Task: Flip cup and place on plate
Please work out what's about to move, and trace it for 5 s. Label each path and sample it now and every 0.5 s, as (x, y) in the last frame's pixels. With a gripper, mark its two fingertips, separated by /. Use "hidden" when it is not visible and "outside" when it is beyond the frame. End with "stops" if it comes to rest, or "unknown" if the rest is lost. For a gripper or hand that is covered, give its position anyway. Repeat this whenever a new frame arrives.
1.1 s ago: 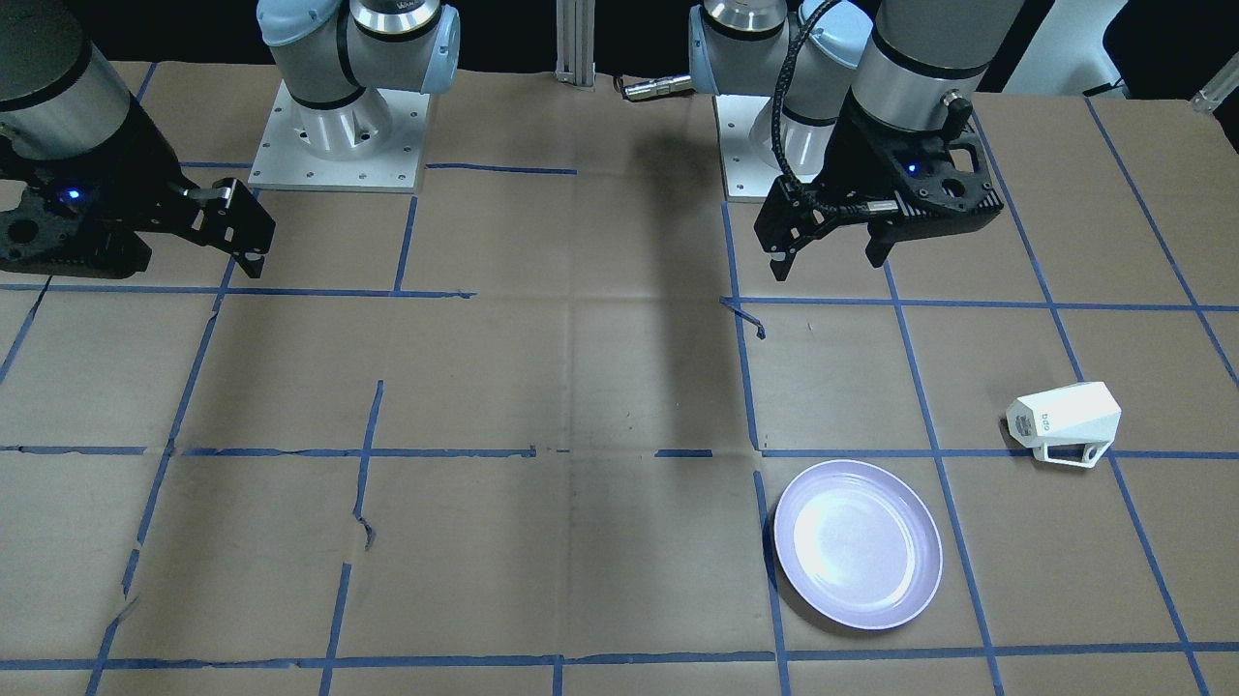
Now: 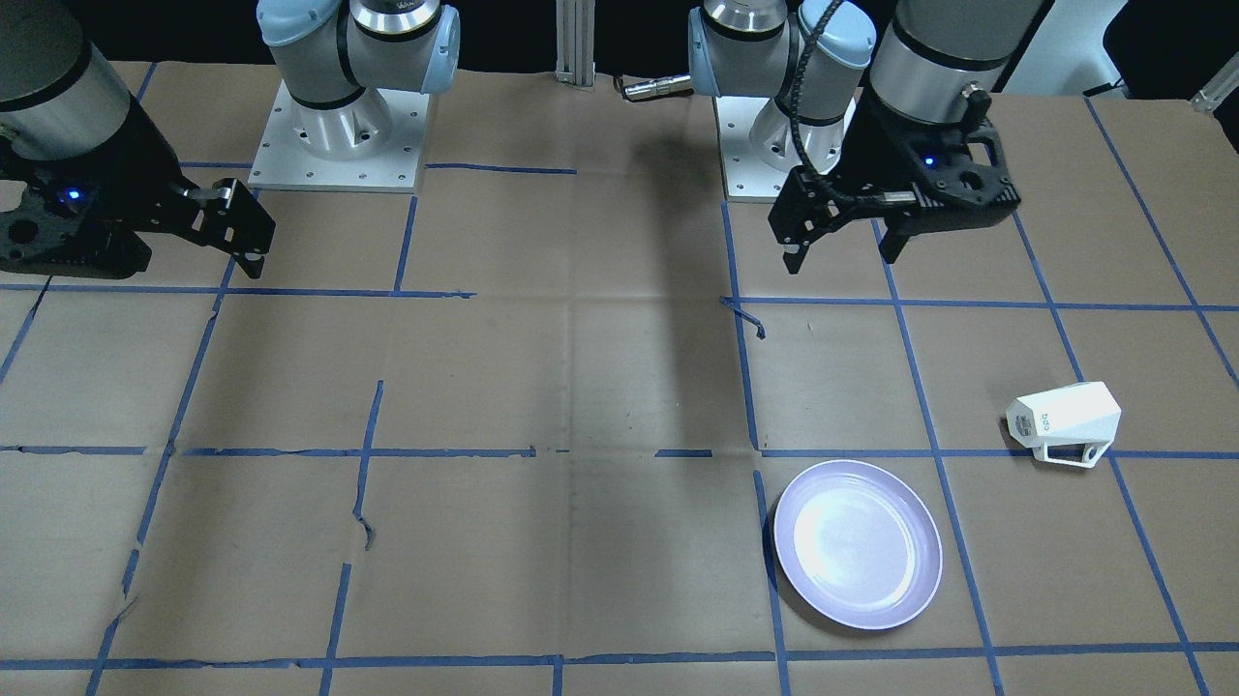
white faceted cup with handle: (1063, 421) (1063, 421) (1063, 421) (1063, 421) (1063, 421) (1063, 421) (1064, 421) (1066, 421) (1068, 421) (1095, 404) (1135, 378)
robot's left gripper: (887, 261)/(799, 271) (1104, 283)/(1020, 291) outside outside outside/(1224, 351) (1151, 405)/(1153, 372) (1096, 410)/(1109, 374) (1093, 418)/(1110, 388) (1097, 410)/(1099, 406) (1141, 388)/(1143, 387) (1219, 329)/(1221, 327)

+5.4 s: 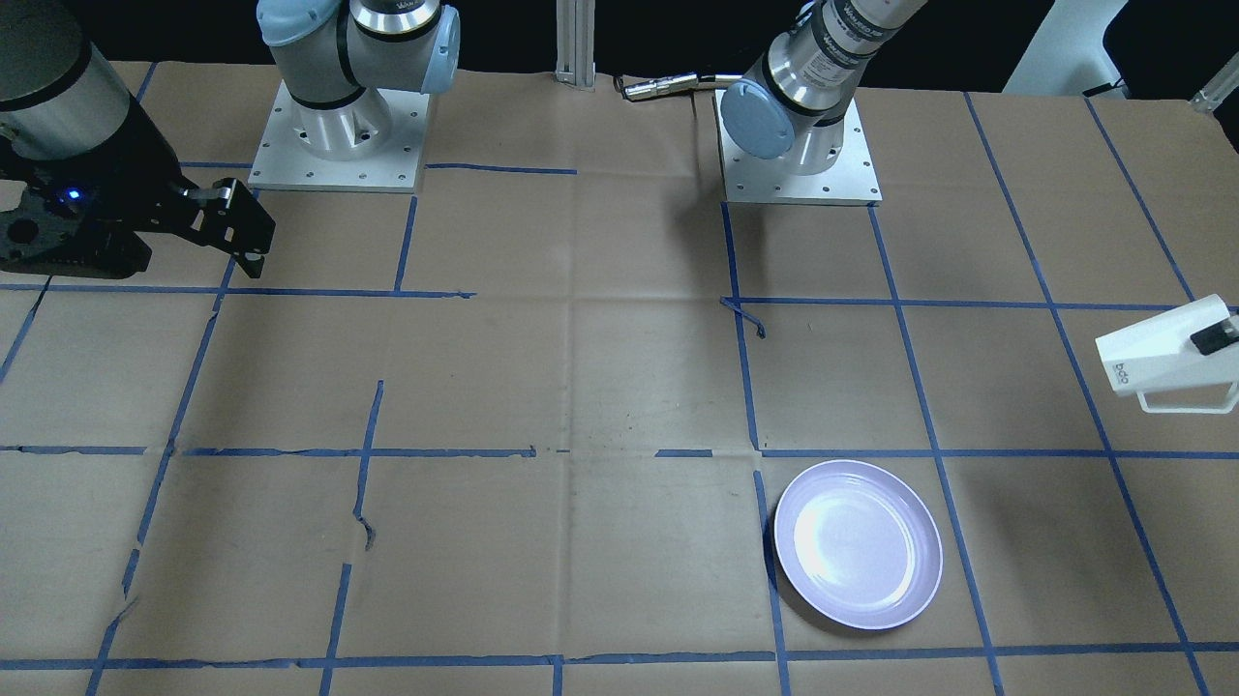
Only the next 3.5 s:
white faceted cup with handle: (1169, 356) (1062, 419) (954, 482) (907, 508) (873, 525) (874, 516) stops
robot's left gripper: (1200, 349)/(1200, 348) (1081, 446)/(1078, 446) (917, 478)/(913, 478) (856, 517)/(852, 517) (840, 532)/(836, 533) (852, 517)/(835, 519) (908, 463)/(838, 471) (868, 351)/(777, 359)

